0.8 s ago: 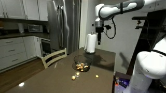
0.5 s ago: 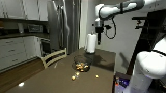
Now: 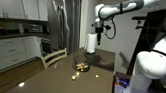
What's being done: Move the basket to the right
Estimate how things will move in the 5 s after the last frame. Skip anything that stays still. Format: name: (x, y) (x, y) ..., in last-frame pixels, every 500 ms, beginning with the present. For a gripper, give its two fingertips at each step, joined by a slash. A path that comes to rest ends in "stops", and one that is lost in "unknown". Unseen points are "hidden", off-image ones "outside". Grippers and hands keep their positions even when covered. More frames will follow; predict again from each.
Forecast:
black wire basket: (83, 64) (83, 64) (83, 64) (83, 64) (83, 64) (82, 63) (80, 62) (78, 59) (76, 57) (78, 53) (83, 52)
gripper: (99, 42)/(99, 45) (94, 45)/(93, 48) (87, 49)/(87, 52) (84, 54)/(84, 56) (82, 61)/(83, 64) (81, 68)/(83, 72) (81, 68)/(82, 70) (80, 65)/(81, 66) (79, 60)/(79, 61) (80, 57)/(80, 58) (83, 55)/(83, 56)

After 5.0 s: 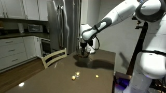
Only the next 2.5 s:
black wire basket: (83, 52) (84, 54) (85, 56) stops
gripper: (83, 55)/(83, 56) (85, 58)/(85, 58) (85, 58)/(85, 59) (85, 57)/(84, 59) (85, 55)/(83, 58) (86, 55)/(84, 59)

